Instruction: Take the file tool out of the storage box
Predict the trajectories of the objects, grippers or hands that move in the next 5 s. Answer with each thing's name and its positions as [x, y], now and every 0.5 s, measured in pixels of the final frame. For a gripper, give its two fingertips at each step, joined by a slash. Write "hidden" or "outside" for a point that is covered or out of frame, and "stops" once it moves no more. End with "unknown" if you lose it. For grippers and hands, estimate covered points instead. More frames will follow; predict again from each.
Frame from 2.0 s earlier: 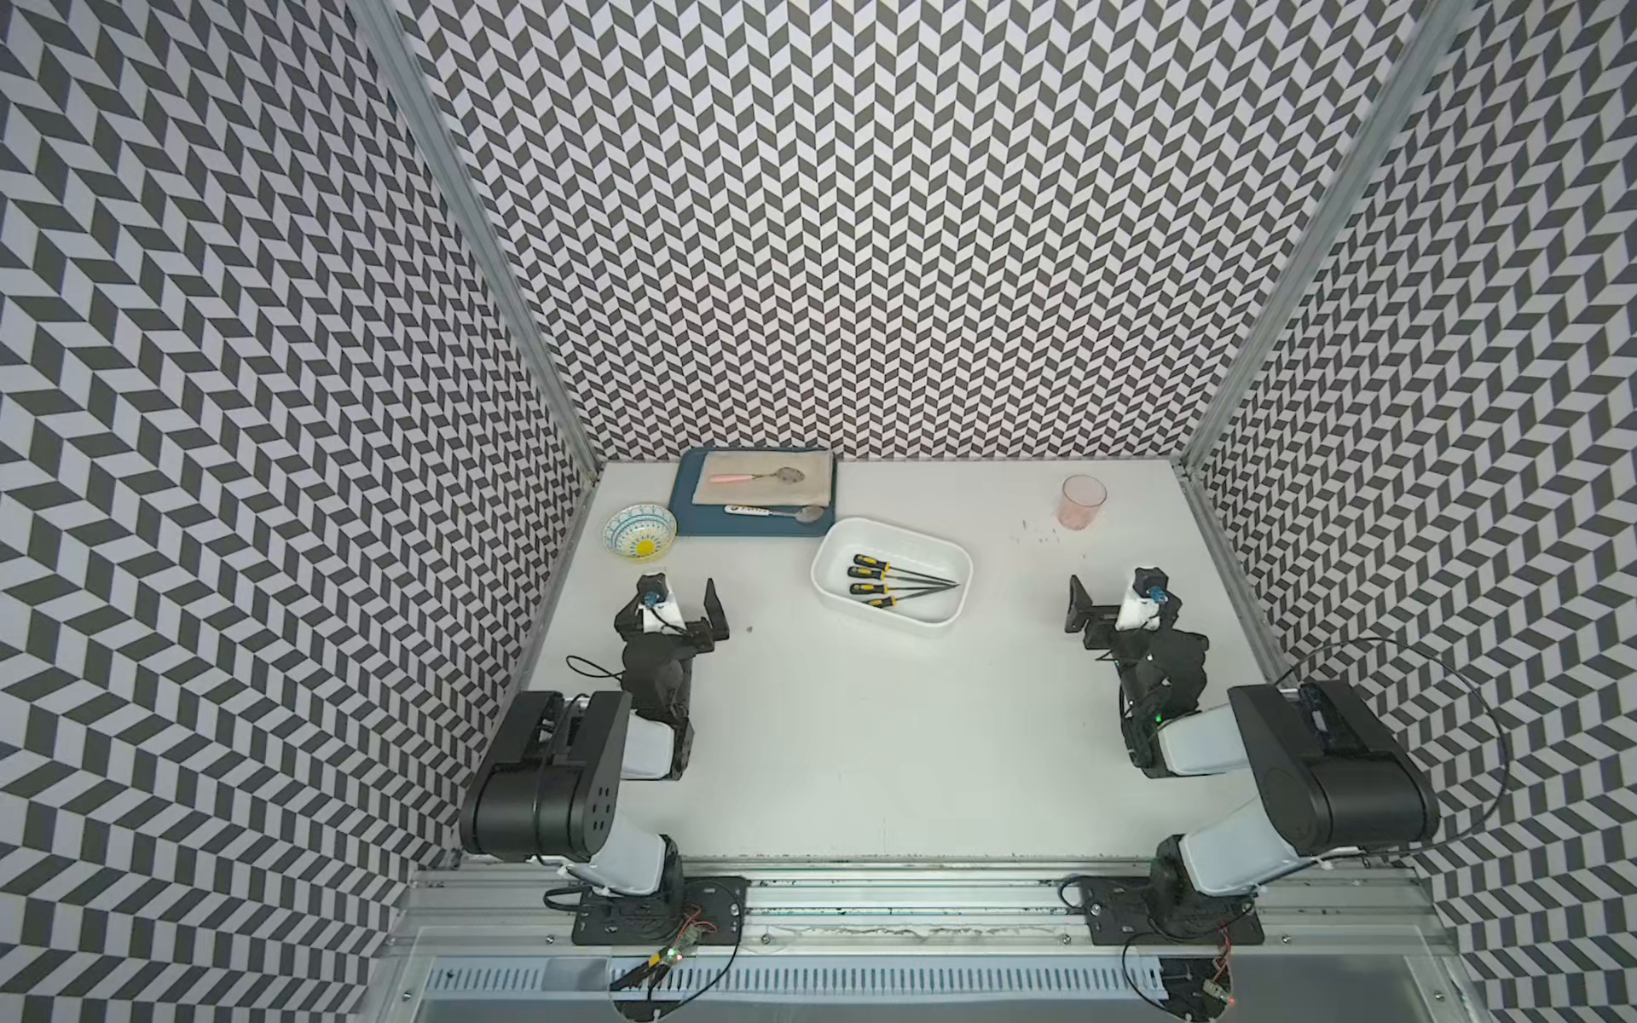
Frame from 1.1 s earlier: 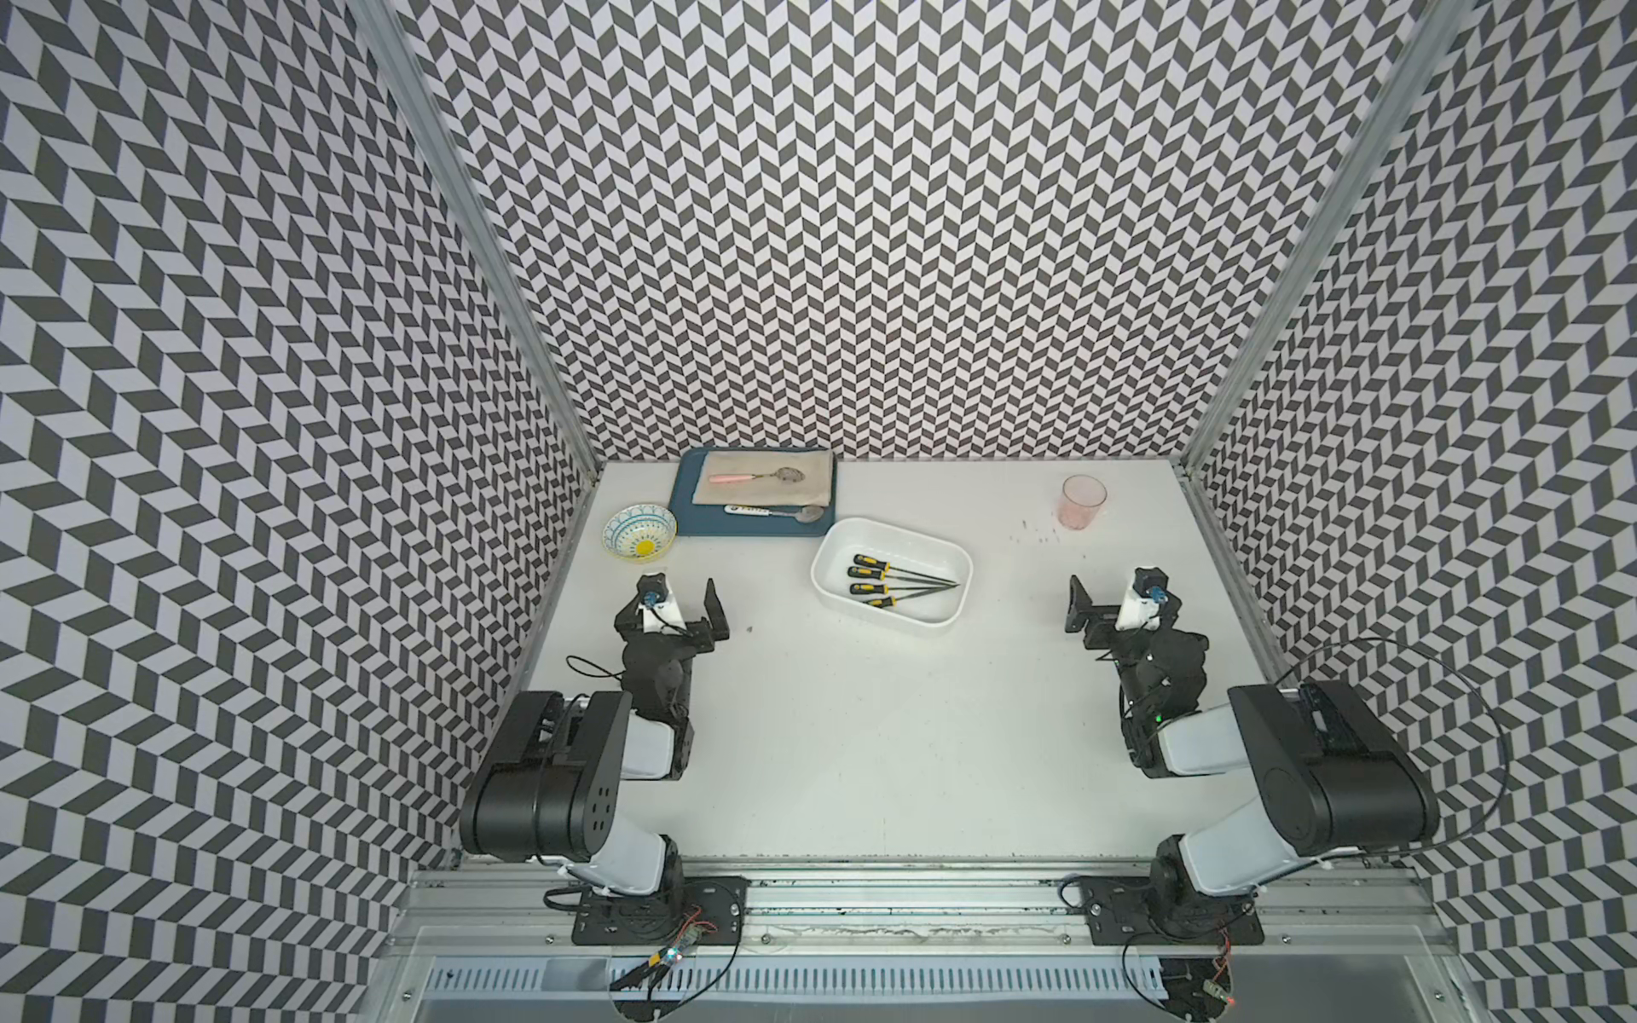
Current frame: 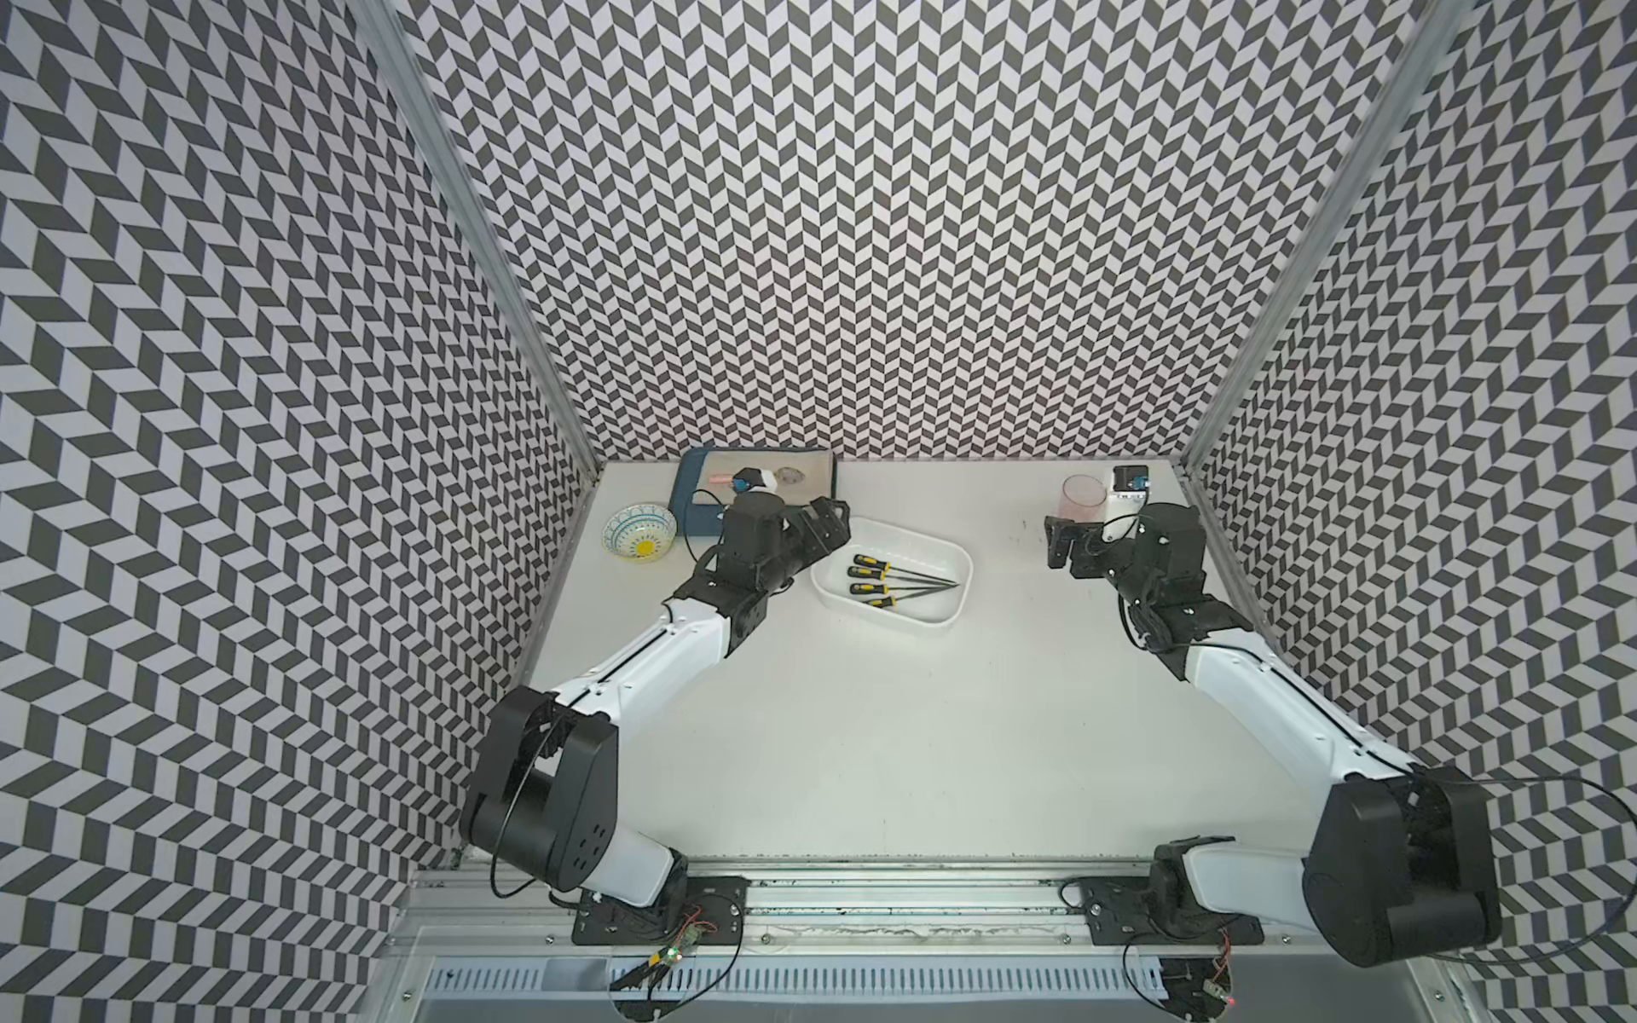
white storage box: [893, 573] [893, 573] [893, 573] [893, 573] [893, 573] [893, 573] [893, 573] [912, 578] [918, 588] [878, 600] [827, 611]
file with black and yellow handle: [893, 578] [893, 578] [893, 578] [893, 578] [893, 578] [893, 578] [893, 578] [912, 583] [918, 595] [881, 609] [836, 624]
thin file with black and yellow handle: [893, 588] [893, 588] [893, 588] [893, 588] [893, 588] [893, 588] [893, 588] [909, 593] [913, 608] [870, 622] [820, 631]
file with black and yellow handle: [898, 568] [898, 568] [898, 568] [898, 568] [898, 568] [898, 568] [898, 568] [917, 577] [930, 590] [894, 606] [851, 619]
file with black and yellow handle: [903, 596] [903, 596] [903, 596] [903, 596] [903, 596] [903, 596] [903, 596] [915, 605] [911, 616] [867, 627] [815, 636]
robot's left gripper: [800, 535]/[846, 507] [851, 579]/[893, 538] [842, 621]/[880, 577] [851, 623]/[882, 587] [860, 622]/[882, 596] [865, 621]/[882, 600] [870, 618]/[882, 603] [875, 612]/[882, 604] [866, 609]/[870, 606] [831, 604]/[836, 603] [771, 610]/[776, 610]
robot's right gripper: [1045, 521]/[1108, 519] [1039, 540]/[1100, 539] [1032, 549]/[1091, 547] [1028, 558]/[1086, 555] [1026, 562]/[1084, 559] [1025, 564]/[1082, 561] [1024, 567]/[1081, 564] [1023, 567]/[1080, 565] [1020, 563]/[1076, 560] [998, 570]/[1052, 563] [945, 579]/[994, 563]

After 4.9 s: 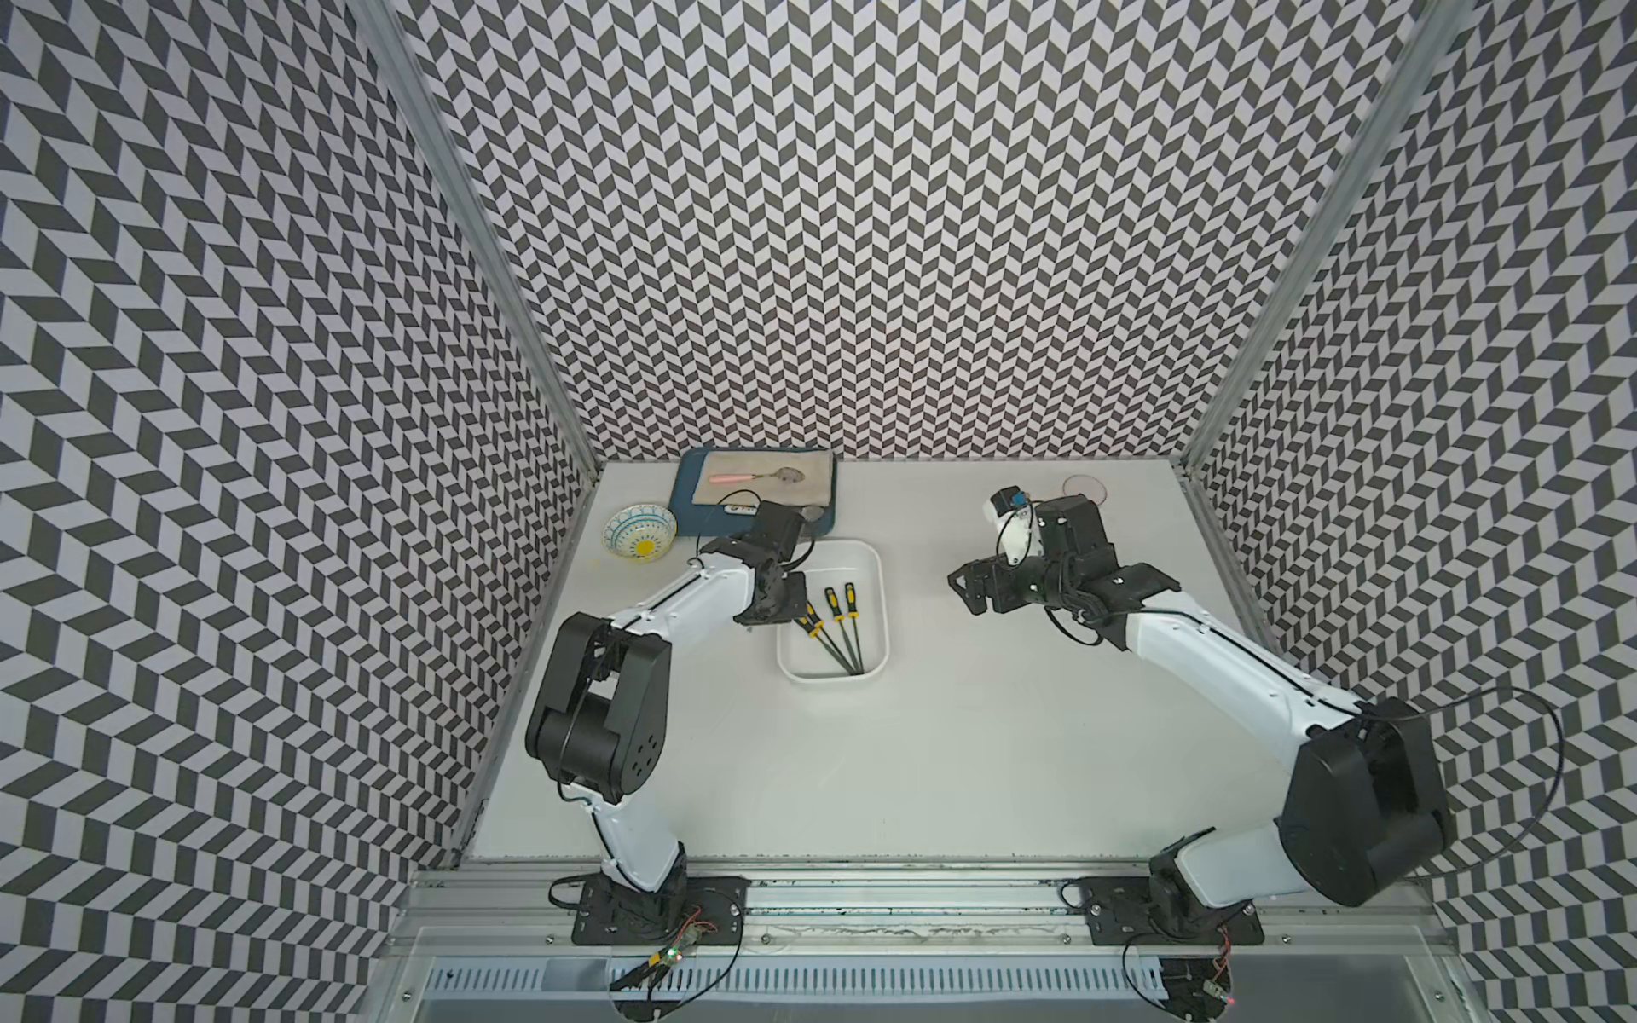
white storage box: [831, 611] [801, 609] stops
file with black and yellow handle: [839, 624] [813, 621] stops
thin file with black and yellow handle: [824, 632] [798, 629] stops
file with black and yellow handle: [854, 619] [826, 619] stops
file with black and yellow handle: [818, 637] [793, 634] [778, 632] stops
robot's left gripper: [778, 610]/[783, 610] [748, 607]/[753, 607] [727, 605]/[752, 605] [713, 586]/[755, 585] [667, 542]/[710, 528] [663, 561]/[703, 546] [674, 562]/[712, 548] stops
robot's right gripper: [949, 581]/[999, 565] [907, 583]/[954, 566] [860, 576]/[906, 558] [853, 577]/[899, 559] [803, 570]/[842, 549] [774, 580]/[804, 562] [776, 597]/[804, 578] [777, 606]/[800, 589] stops

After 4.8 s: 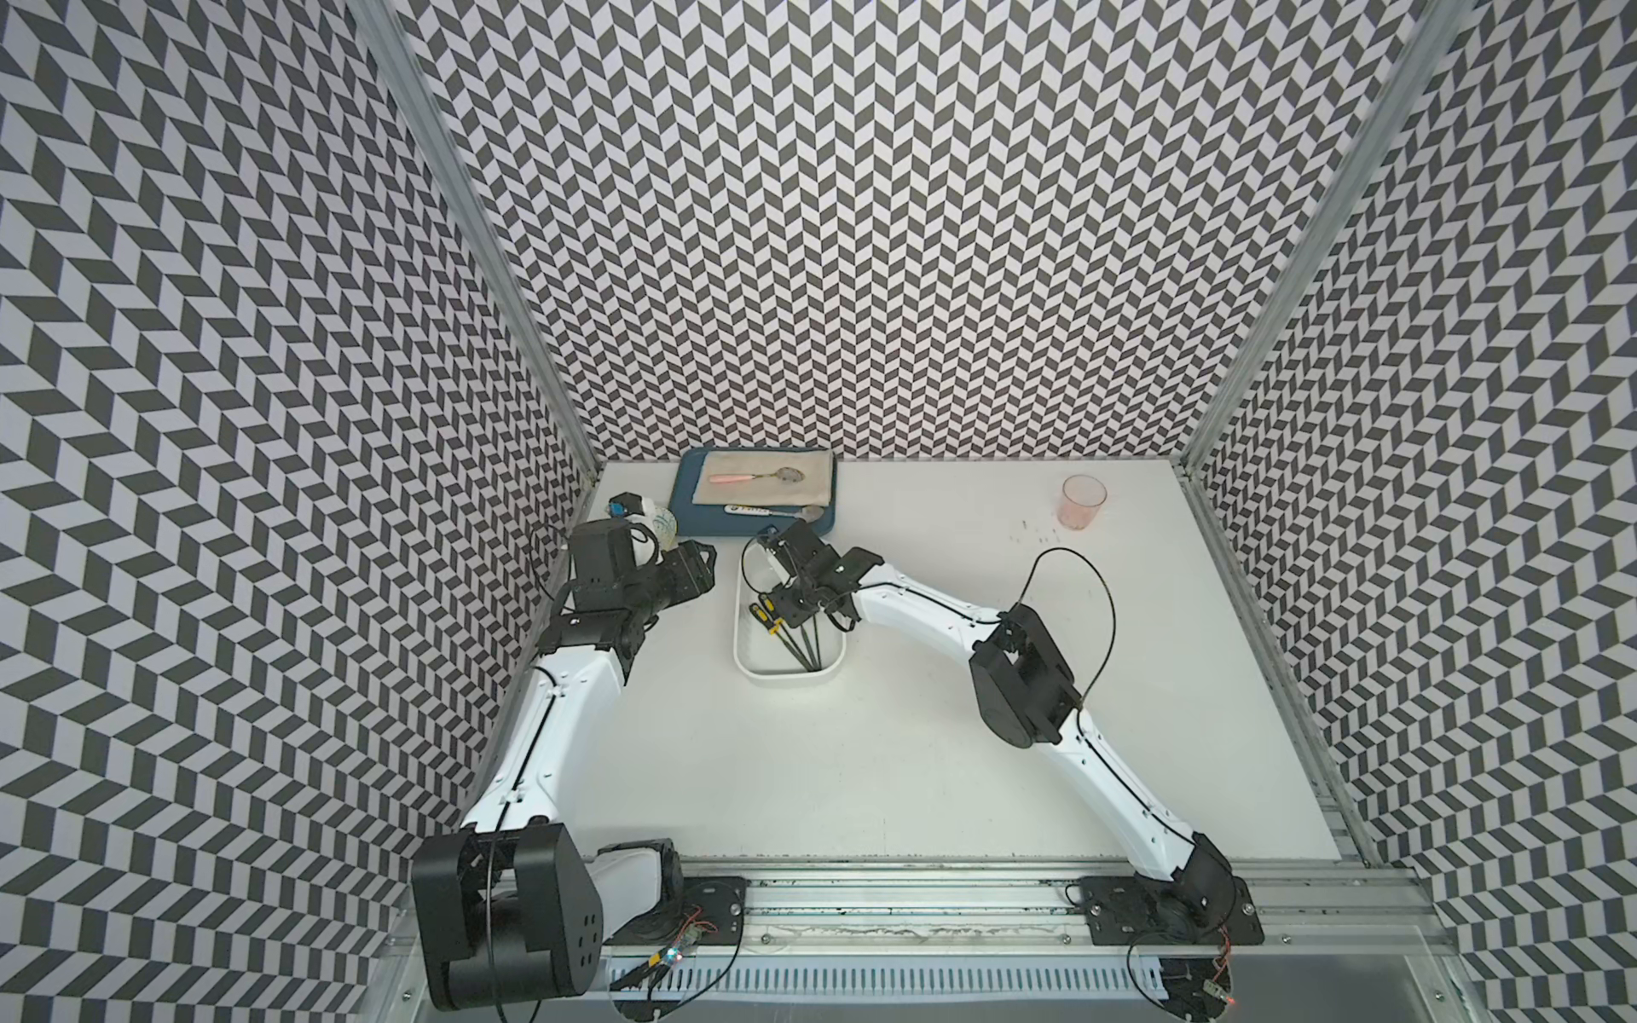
file with black and yellow handle: [801, 621] [813, 619] [842, 603] [871, 587] [900, 570] [953, 579] [977, 582] [977, 584] [977, 586] [977, 593] [968, 618]
robot's left gripper: [676, 564]/[713, 551] [676, 564]/[713, 551] [676, 564]/[713, 551] [678, 564]/[715, 551] [708, 561]/[744, 552] [722, 562]/[758, 556] stops
robot's right gripper: [782, 601]/[796, 592] [784, 596]/[791, 593] [779, 588]/[785, 584] [782, 543]/[789, 541] [889, 519]/[895, 518] [941, 539]/[943, 539] [961, 528]/[998, 531] [961, 548]/[995, 551] [969, 560]/[990, 561] [971, 563]/[979, 564] [953, 590]/[961, 590]

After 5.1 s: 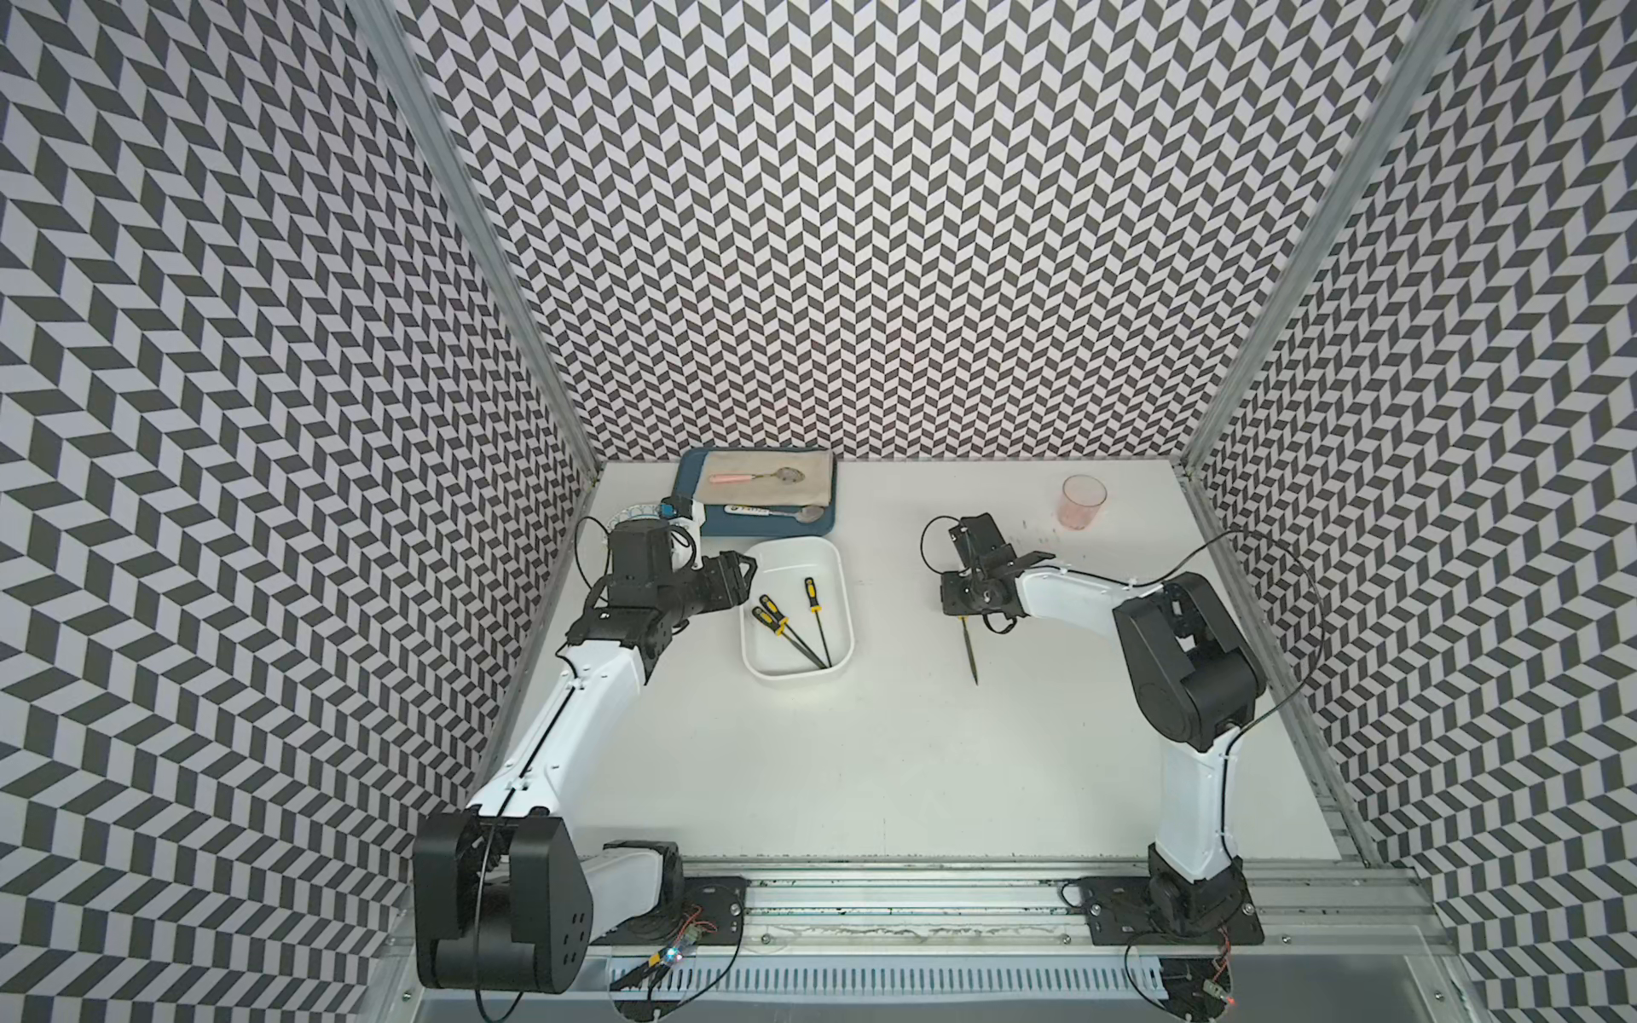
robot's left gripper: [720, 571]/[756, 564] [720, 571]/[756, 564] [716, 570]/[753, 563] [706, 573]/[742, 563] [683, 570]/[718, 556] [672, 568]/[706, 553] stops
robot's right gripper: [954, 596]/[963, 596] [950, 595]/[969, 595] [928, 565]/[958, 563] [795, 548]/[826, 536] [779, 558]/[808, 545] [785, 578]/[812, 566] [787, 589]/[816, 578] [772, 598]/[800, 586] [765, 591]/[791, 579] [764, 593]/[789, 581] [767, 606]/[791, 593]

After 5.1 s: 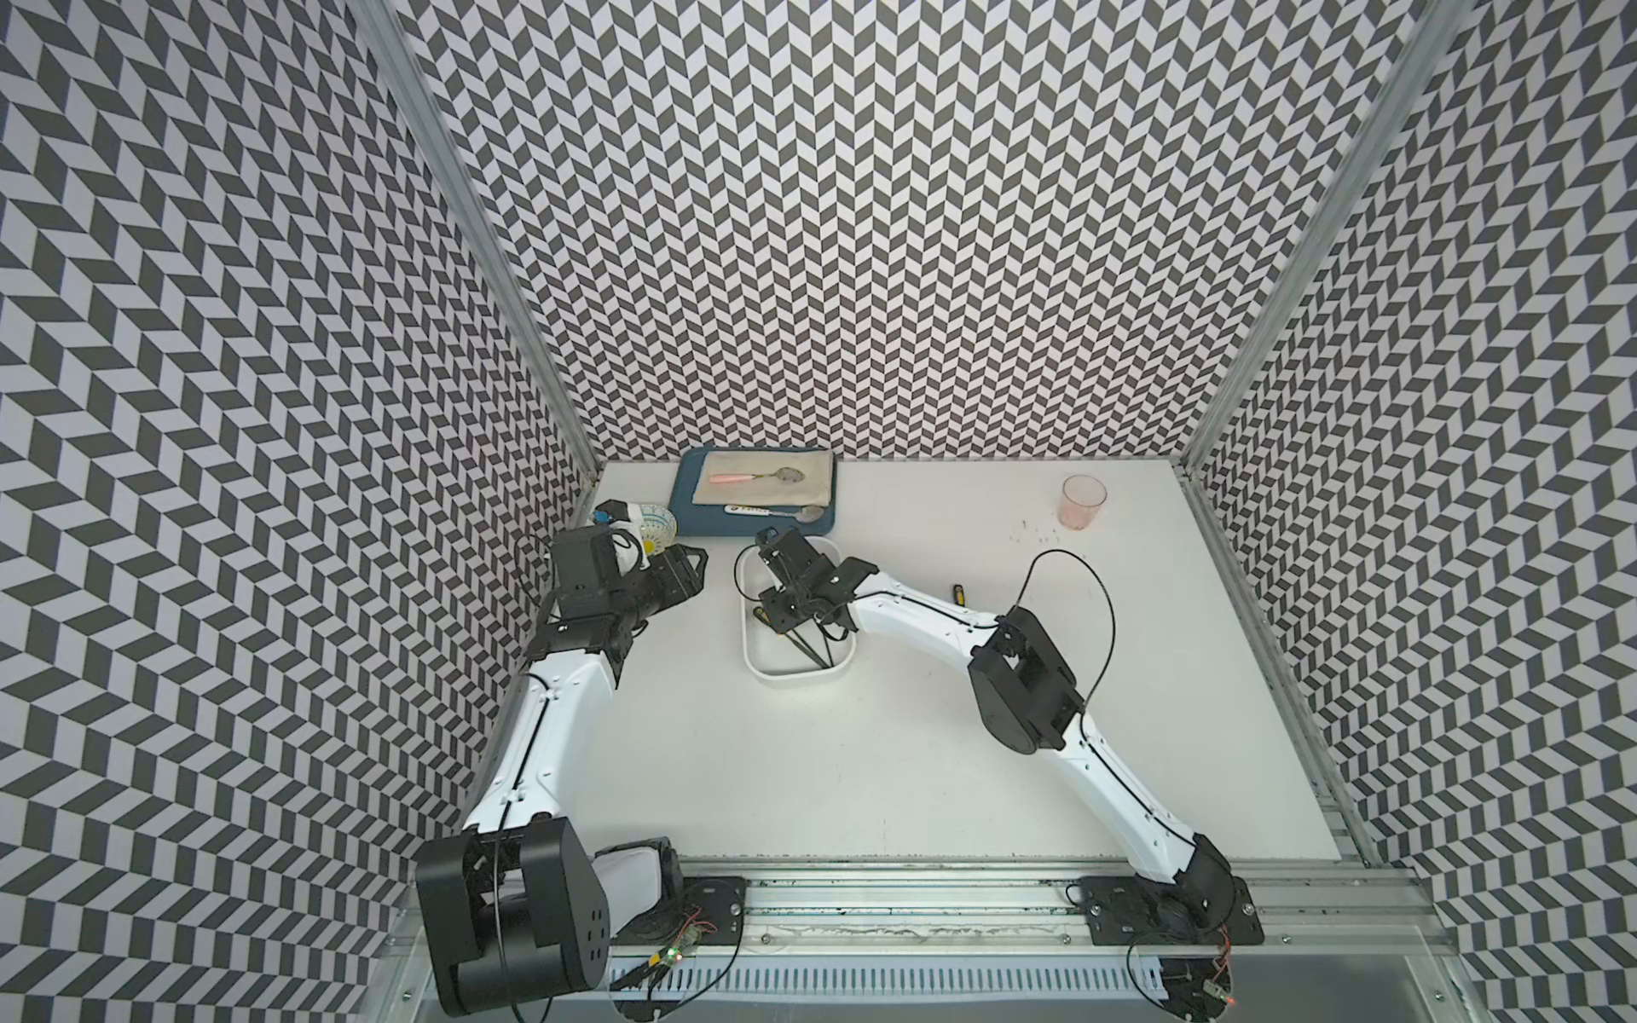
thin file with black and yellow handle: [788, 627] [788, 627] [789, 626] [793, 624] [793, 610] [832, 576] [927, 580] [987, 603] [990, 611] stops
robot's right gripper: [768, 606]/[791, 594] [770, 607]/[792, 595] [773, 605]/[788, 597] [776, 602]/[783, 599] [772, 583]/[779, 580] [791, 516]/[799, 513] [912, 537]/[920, 536] [979, 572]/[987, 571] [979, 578]/[987, 577] [980, 592]/[988, 592] [979, 594]/[988, 594]

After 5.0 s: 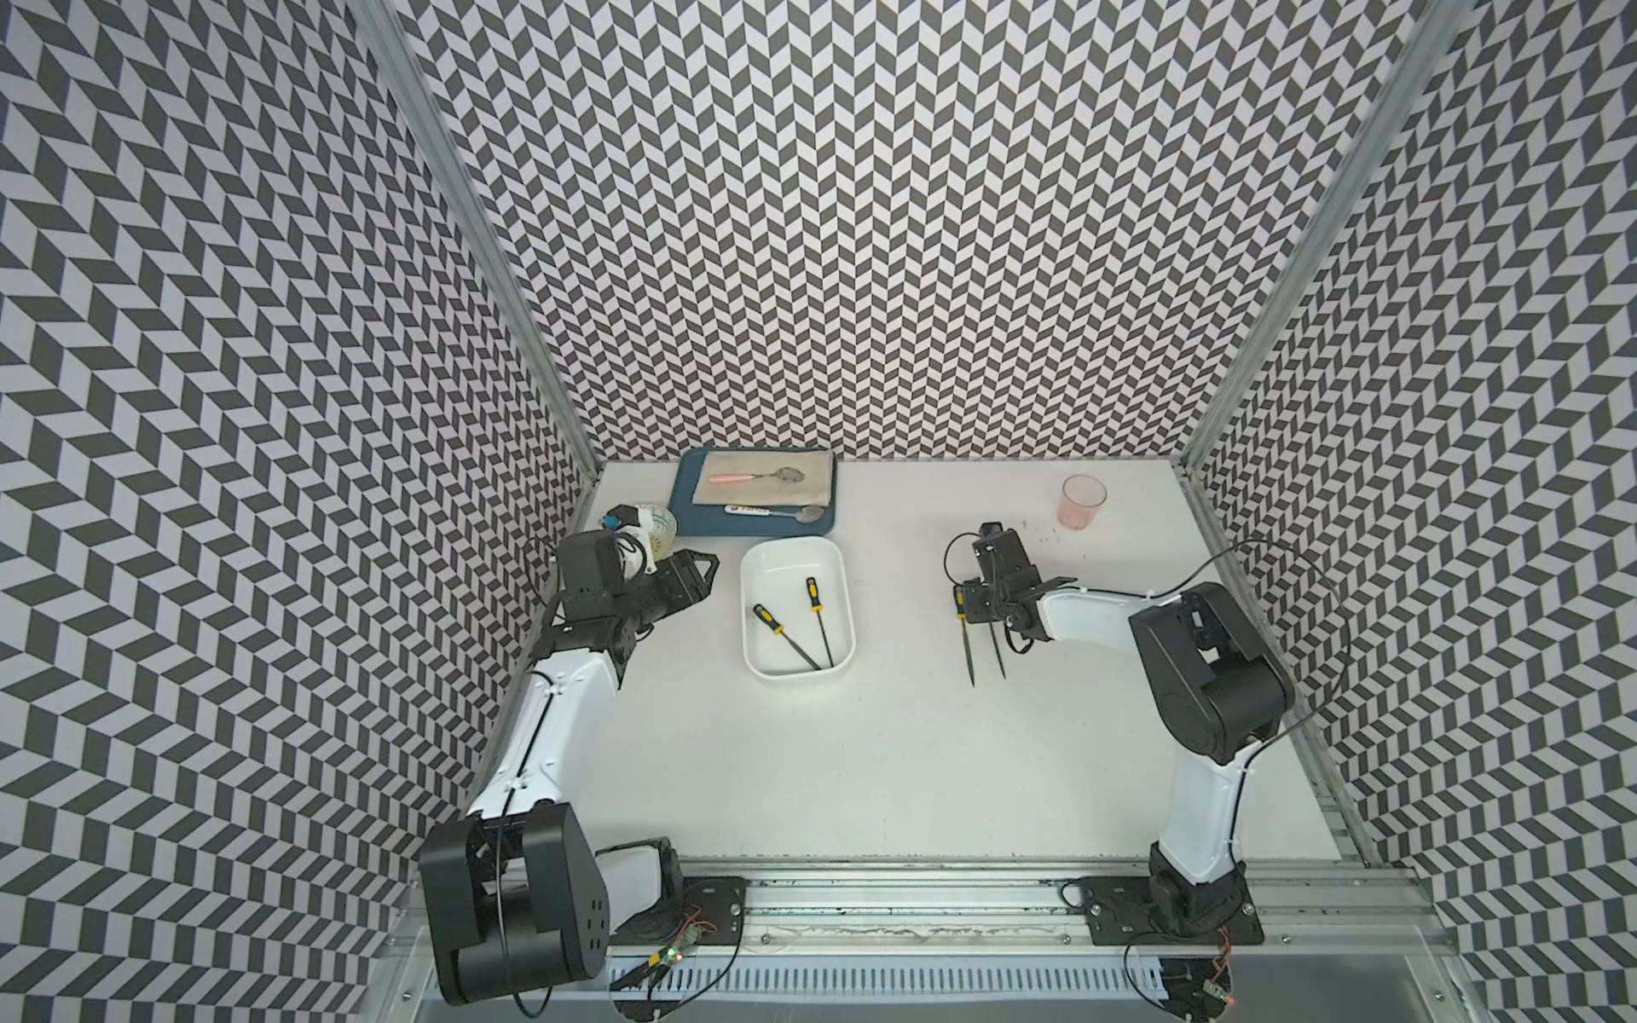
robot's right gripper: [979, 594]/[988, 594] [979, 594]/[987, 593] [979, 594]/[987, 593] [979, 594]/[987, 593] [981, 596]/[989, 595] [982, 591]/[990, 590] [954, 584]/[1010, 581] [968, 560]/[997, 557] [925, 593]/[926, 593] [930, 606]/[931, 606] [936, 603]/[937, 603]

